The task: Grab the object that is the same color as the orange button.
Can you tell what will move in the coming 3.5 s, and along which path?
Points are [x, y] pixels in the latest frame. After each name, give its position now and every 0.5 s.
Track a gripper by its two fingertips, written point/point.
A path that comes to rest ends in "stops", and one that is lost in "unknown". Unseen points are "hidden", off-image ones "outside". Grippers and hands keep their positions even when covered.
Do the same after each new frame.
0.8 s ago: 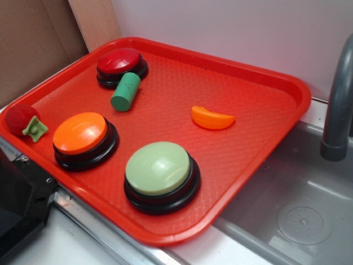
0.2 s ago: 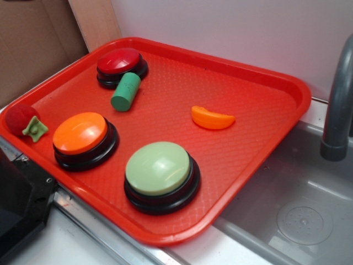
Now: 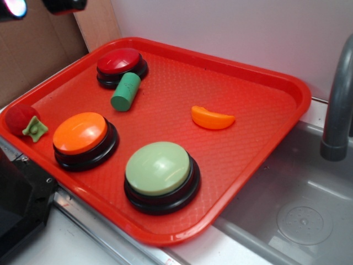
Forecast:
orange slice toy: [212, 119] [212, 119] [212, 119] [212, 119] [212, 119] [215, 119] [205, 107] [185, 68]
robot's right gripper: [20, 16]/[65, 9] [99, 63]/[151, 44] [148, 98]/[191, 78] [175, 114]/[216, 95] [187, 125]/[224, 108] [198, 123]/[219, 112] [192, 117]/[213, 108] [171, 70]/[194, 62]

